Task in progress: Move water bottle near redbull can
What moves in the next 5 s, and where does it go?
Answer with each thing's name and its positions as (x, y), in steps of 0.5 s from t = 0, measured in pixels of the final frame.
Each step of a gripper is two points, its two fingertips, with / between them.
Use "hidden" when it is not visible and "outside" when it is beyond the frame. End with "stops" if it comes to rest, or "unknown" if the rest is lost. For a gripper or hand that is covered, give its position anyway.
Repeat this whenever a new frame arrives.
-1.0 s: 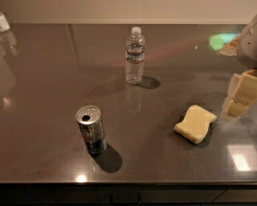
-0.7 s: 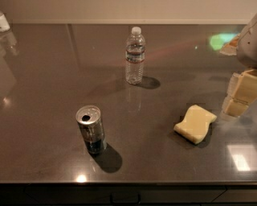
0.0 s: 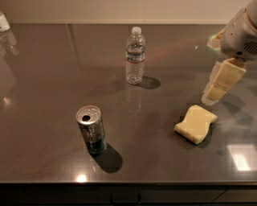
clear plastic water bottle: (135, 58) (135, 58) (135, 58) (135, 58) (135, 58) (135, 58) (135, 58) (135, 58) (136, 58) (143, 65) (146, 74)
robot gripper: (206, 102)/(208, 45) (189, 87)/(196, 38) (173, 75)/(183, 33) (159, 70)/(172, 32) (145, 66)/(159, 31) (138, 63)/(151, 30) (131, 60)/(143, 33) (129, 55)/(137, 42) (131, 54)/(137, 43) (138, 60)/(144, 48) (142, 70)/(147, 57)

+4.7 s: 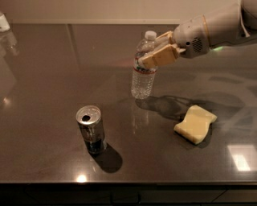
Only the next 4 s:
clear plastic water bottle: (145, 67) (146, 77) (141, 89) (133, 95) (129, 101) (125, 106) (122, 112) stops
robot gripper: (141, 62)/(147, 50) (142, 74)/(147, 60) (137, 86)/(142, 70) (129, 94)/(134, 77) (124, 101)/(129, 83) (121, 107)/(125, 89) (117, 113)/(122, 94) (118, 117)/(121, 90) (122, 130)/(120, 78)

